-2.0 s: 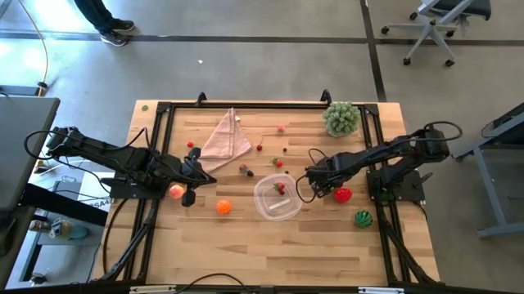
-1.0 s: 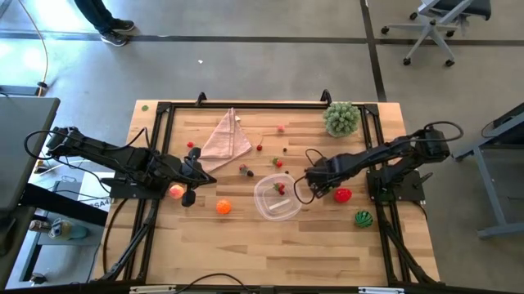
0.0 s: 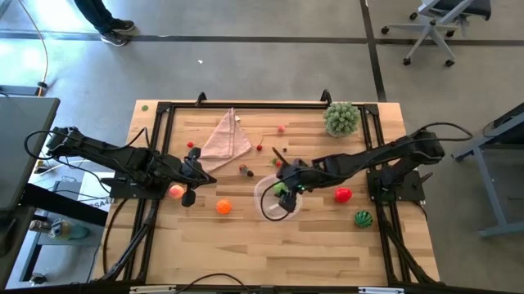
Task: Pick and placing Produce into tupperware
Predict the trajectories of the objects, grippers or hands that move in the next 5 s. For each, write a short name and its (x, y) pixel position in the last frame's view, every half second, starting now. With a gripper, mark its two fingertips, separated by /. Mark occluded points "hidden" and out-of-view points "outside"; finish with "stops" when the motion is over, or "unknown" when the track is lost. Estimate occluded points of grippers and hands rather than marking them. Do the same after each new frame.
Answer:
light green toy fruit: (280, 189) (274, 197) (274, 198) (274, 198) (274, 198) (274, 198) (273, 198) (272, 197) (270, 197) stops
robot's right gripper: (276, 194)/(280, 183) (271, 204)/(274, 193) (272, 204)/(274, 192) (272, 204)/(274, 191) (271, 202)/(274, 189) (270, 202)/(273, 189) stops

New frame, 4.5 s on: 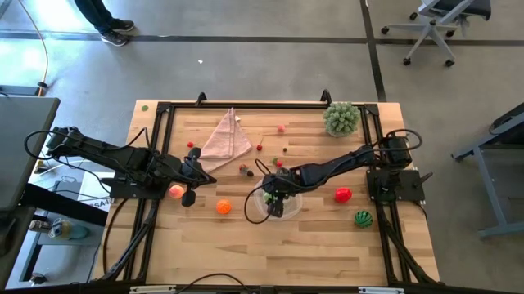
red toy pomegranate: (342, 195) (342, 195) (342, 195) (342, 195) (342, 196) (342, 197) (341, 198) (341, 199) (341, 199) (340, 199) (330, 197)
robot's right gripper: (266, 203)/(270, 191) (267, 203)/(272, 189) (271, 200)/(276, 185) (316, 183)/(330, 174) (330, 191)/(346, 186) (332, 194)/(348, 192) (330, 198)/(345, 196) stops

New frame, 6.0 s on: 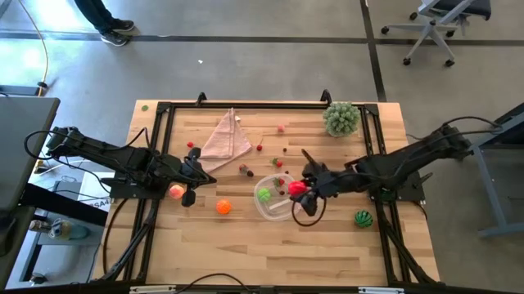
red toy pomegranate: (297, 189) (278, 190) (281, 195) (282, 196) (282, 195) (281, 194) stops
robot's right gripper: (291, 197)/(296, 185) (276, 199)/(282, 187) (279, 205)/(283, 193) (280, 205)/(285, 192) (279, 204)/(284, 190) (279, 201)/(284, 188) (279, 199)/(285, 185) (278, 200)/(283, 186) (276, 201)/(283, 186) (278, 203)/(285, 186) (293, 190)/(306, 177)

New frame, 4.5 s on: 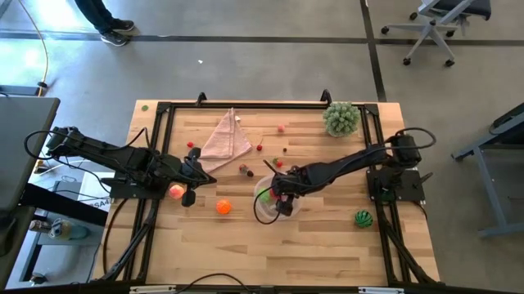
robot's right gripper: (278, 203)/(285, 186) (293, 190)/(306, 177) (330, 197)/(350, 192) (345, 217)/(367, 219) (352, 216)/(374, 218) (353, 217)/(374, 218) (352, 220)/(372, 221) (348, 217)/(369, 220) (347, 221)/(368, 224) stops

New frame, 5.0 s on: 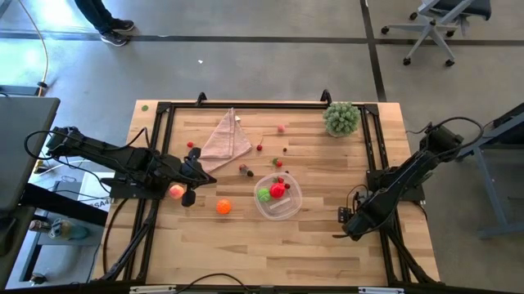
striped toy watermelon: hidden hidden hidden hidden (333, 203) (314, 187) (287, 186) (283, 193) (280, 199) stops
robot's right gripper: (351, 221)/(370, 223) (351, 221)/(369, 223) (351, 221)/(367, 222) (346, 218)/(361, 219) (325, 206)/(337, 203) (306, 192)/(317, 181) (281, 194)/(288, 180) (275, 210)/(280, 196) stops

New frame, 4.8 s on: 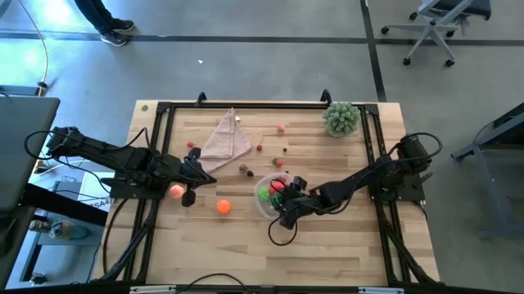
robot's right gripper: (275, 209)/(280, 195) (275, 208)/(280, 194) (275, 208)/(281, 194) (274, 209)/(280, 195) (274, 210)/(280, 192) (270, 203)/(278, 185) (268, 178)/(281, 163) (273, 144)/(289, 134) (277, 116)/(292, 113) (276, 130)/(289, 121) (274, 133)/(287, 124)

